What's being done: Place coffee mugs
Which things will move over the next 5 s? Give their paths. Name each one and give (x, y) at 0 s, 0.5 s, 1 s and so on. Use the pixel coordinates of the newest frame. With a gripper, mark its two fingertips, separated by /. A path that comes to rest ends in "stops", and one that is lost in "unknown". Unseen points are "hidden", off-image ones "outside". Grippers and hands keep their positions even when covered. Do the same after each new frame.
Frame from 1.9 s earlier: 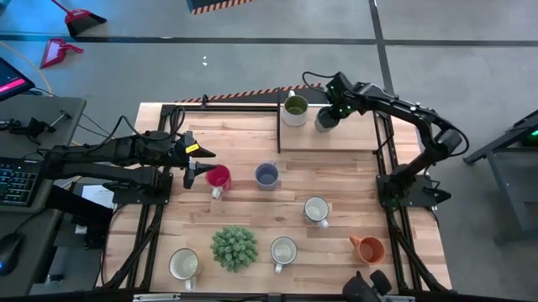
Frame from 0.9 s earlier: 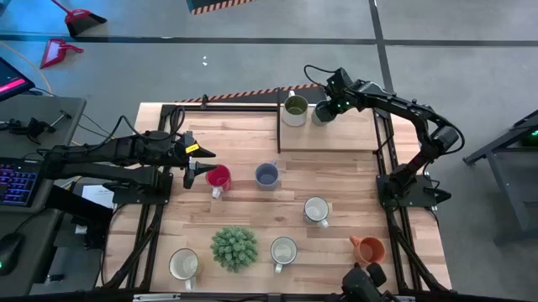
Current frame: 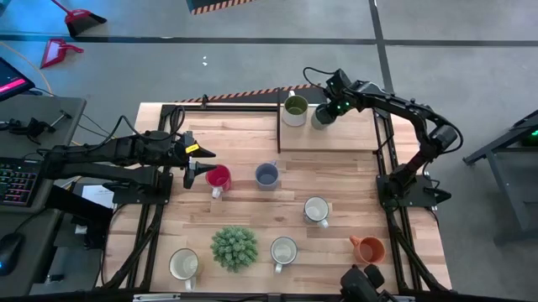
robot's right gripper: (327, 112)/(327, 112) (323, 114)/(323, 114) (323, 117)/(325, 115) (321, 108)/(323, 106) (320, 92)/(323, 90) (321, 126)/(323, 123) (320, 131)/(321, 131) (321, 127)/(322, 127) (320, 123)/(321, 122) (322, 120)/(323, 119) (324, 118)/(325, 117)

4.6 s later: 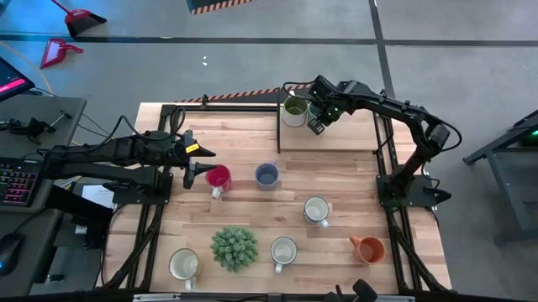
red mug with white handle: (219, 180) (219, 180) (219, 180) (219, 180) (219, 180) (219, 180) (219, 180) (219, 180) (219, 180) (222, 176) (228, 169)
robot's left gripper: (216, 156)/(217, 166) (216, 156)/(217, 166) (216, 156)/(217, 166) (216, 156)/(217, 166) (216, 156)/(217, 166) (218, 154)/(219, 163) (222, 155)/(225, 162) (210, 164)/(215, 170) (206, 166)/(212, 172) (214, 170)/(220, 177) (219, 173)/(222, 177)
robot's right gripper: (322, 120)/(323, 119) (324, 117)/(325, 117) (323, 118)/(323, 117) (330, 144)/(331, 144) (349, 148)/(349, 147) (352, 157)/(352, 156) (336, 174)/(336, 173) (337, 174)/(337, 173) (338, 175)/(338, 174) (339, 176)/(338, 175) (340, 179)/(340, 178)

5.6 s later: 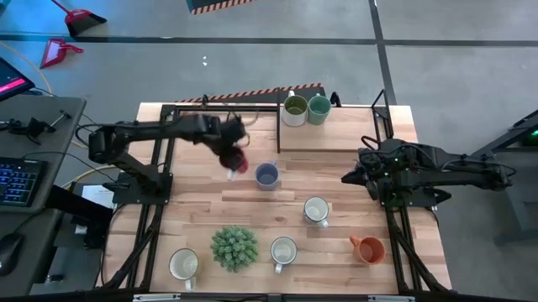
red mug with white handle: (235, 162) (264, 159) (293, 156) (302, 173) (297, 179) (294, 189) (290, 202) (289, 202) (288, 204) stops
robot's left gripper: (232, 155)/(233, 155) (257, 124)/(258, 125) (290, 141)/(291, 141) (298, 164)/(298, 164) (292, 170)/(293, 171) (292, 182)/(292, 182) (286, 192)/(286, 193) (284, 192)/(284, 193) (283, 194)/(283, 194) (283, 195)/(284, 195) (284, 200)/(284, 201)

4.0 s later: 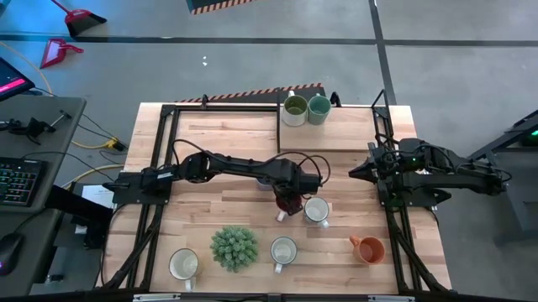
robot's left gripper: (283, 194)/(283, 194) (283, 195)/(284, 195) (284, 200)/(284, 201) (283, 199)/(284, 202) (281, 196)/(285, 204) (277, 187)/(281, 197) (257, 187)/(262, 197) (228, 184)/(235, 194) (222, 181)/(228, 191) (205, 182)/(208, 192) (199, 177)/(199, 188)
robot's right gripper: (349, 175)/(349, 174) (349, 176)/(349, 175) (349, 176)/(349, 175) (350, 178)/(349, 177) (350, 179)/(350, 178) (350, 178)/(349, 177) (347, 174)/(347, 172) (343, 171)/(342, 167) (314, 166)/(314, 163) (300, 174)/(300, 170) (290, 185)/(290, 181)

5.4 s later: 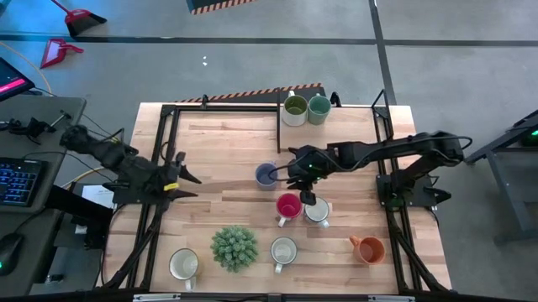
red mug with white handle: (288, 207) (288, 207) (288, 207) (288, 207) (288, 207) (288, 207) (288, 206) (291, 195) (298, 170) (301, 144) (299, 137)
robot's left gripper: (202, 184)/(199, 195) (211, 178)/(208, 189) (213, 171)/(211, 182) stops
robot's right gripper: (288, 189)/(287, 185) (291, 192)/(291, 189) (290, 192)/(291, 182) (289, 198)/(290, 188) (286, 202)/(287, 192) (281, 202)/(281, 195) (283, 198)/(283, 197) (288, 189)/(288, 189) (299, 154)/(299, 154) (303, 134)/(303, 134) (302, 125)/(302, 125)

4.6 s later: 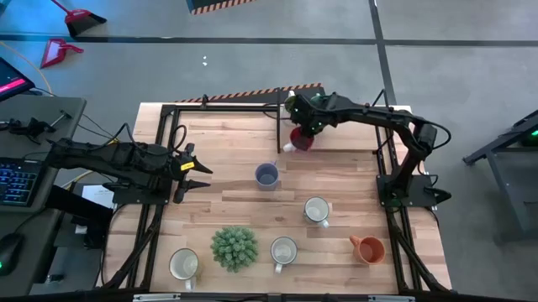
red mug with white handle: (301, 139) (298, 137) (295, 134) (293, 132) stops
robot's left gripper: (213, 174)/(211, 184) (213, 174)/(211, 184) (213, 176)/(210, 187) (213, 176)/(210, 187) (213, 176)/(210, 187) (213, 176)/(210, 187) (213, 176)/(210, 187) (213, 176)/(210, 186) (214, 174)/(212, 184) (221, 175)/(222, 181) (205, 207)/(207, 213)
robot's right gripper: (303, 132)/(303, 132) (301, 125)/(301, 125) (297, 126)/(297, 126) (296, 126)/(298, 125) (296, 127)/(299, 124) (290, 122)/(295, 117) (302, 127)/(307, 121) (331, 154)/(334, 146) (344, 174)/(345, 166) (336, 182)/(337, 175) (337, 183)/(337, 176)

